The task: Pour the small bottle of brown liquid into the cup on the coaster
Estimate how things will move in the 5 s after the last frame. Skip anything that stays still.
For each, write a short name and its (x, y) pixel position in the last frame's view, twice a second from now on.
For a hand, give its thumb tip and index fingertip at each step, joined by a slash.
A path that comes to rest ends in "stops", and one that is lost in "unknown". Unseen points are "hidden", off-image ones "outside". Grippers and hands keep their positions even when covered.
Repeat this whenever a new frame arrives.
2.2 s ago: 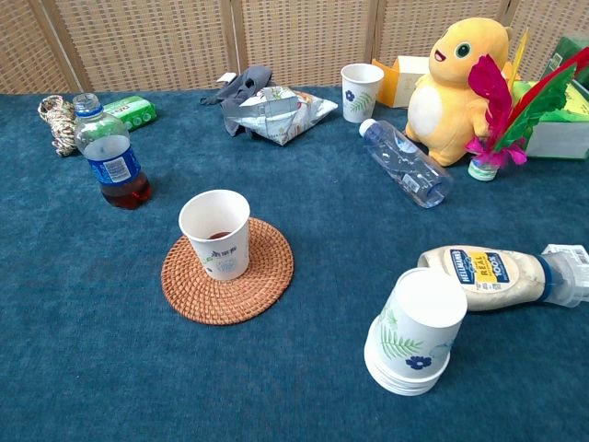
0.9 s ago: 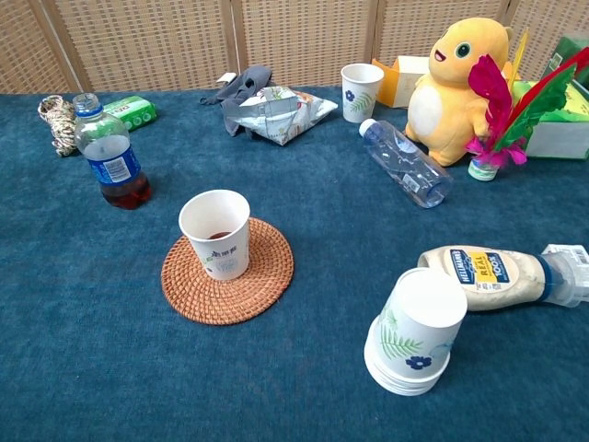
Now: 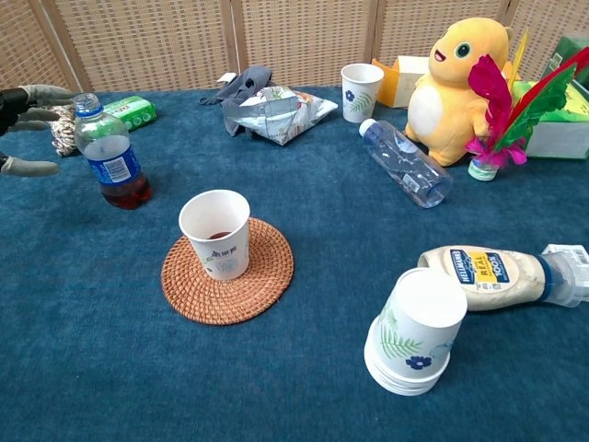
small blue-labeled bottle of brown liquid: (110, 155) (110, 155) (110, 155) (112, 154) (114, 153) (97, 151) (79, 152) (95, 147) (132, 139) (158, 142) (177, 153)
five-fingered robot hand: (57, 168)/(75, 96) (87, 168)/(98, 98) (110, 172)/(118, 105) (122, 170)/(131, 119) (127, 163)/(138, 134) (110, 164)/(124, 135) (90, 169)/(112, 139) (102, 169)/(131, 139) (136, 164)/(168, 135) (160, 170)/(195, 139) (176, 182)/(215, 148)

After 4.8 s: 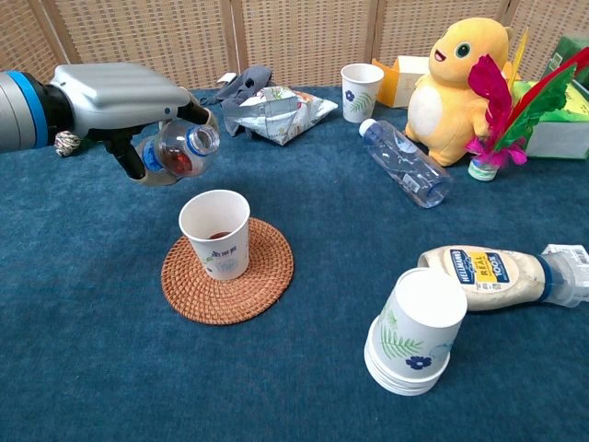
small blue-labeled bottle of brown liquid: (176, 150) (179, 157) (181, 160) (182, 160) (182, 155) (183, 156) (186, 155) (191, 157) (191, 151) (190, 151) (186, 159)
five-fingered robot hand: (176, 180)/(214, 146) (176, 185)/(218, 153) (178, 186)/(221, 159) (176, 183)/(218, 160) (172, 176)/(213, 157) (169, 174)/(213, 157) (169, 170)/(213, 156) (174, 169)/(218, 157) (174, 163)/(220, 152) (171, 162)/(217, 152) (170, 175)/(214, 159)

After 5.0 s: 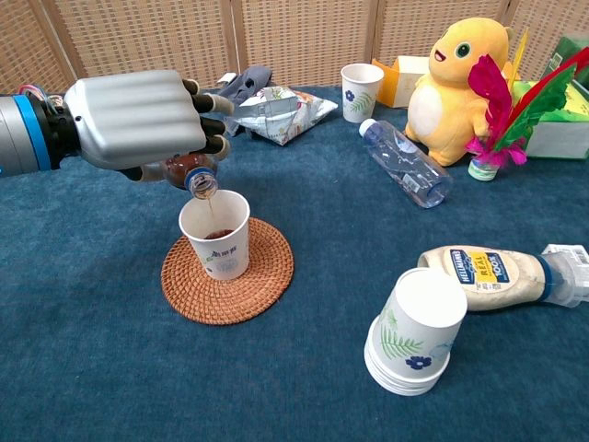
small blue-labeled bottle of brown liquid: (186, 159) (161, 146) (115, 118) (49, 105) (38, 131) (69, 137) (80, 138) (92, 150) (95, 155) (99, 154) (100, 154)
five-fingered robot hand: (170, 175)/(214, 159) (159, 169)/(198, 144) (125, 146)/(155, 111) (62, 124)/(82, 86) (49, 138)/(61, 103) (83, 146)/(91, 115) (94, 148)/(101, 117) (106, 161)/(112, 128) (107, 166)/(114, 124) (100, 165)/(101, 110) (67, 163)/(73, 97)

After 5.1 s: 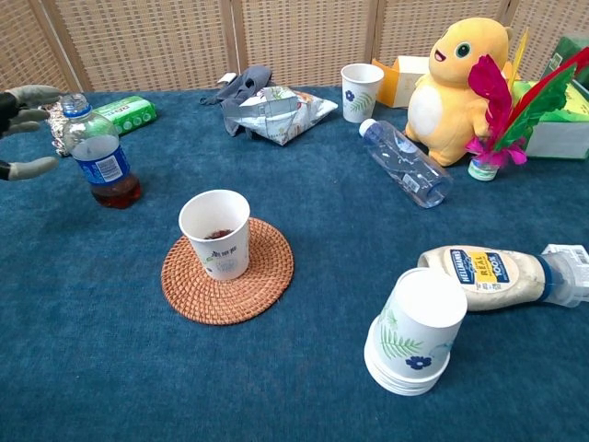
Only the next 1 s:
robot's left hand: (48, 117) outside outside

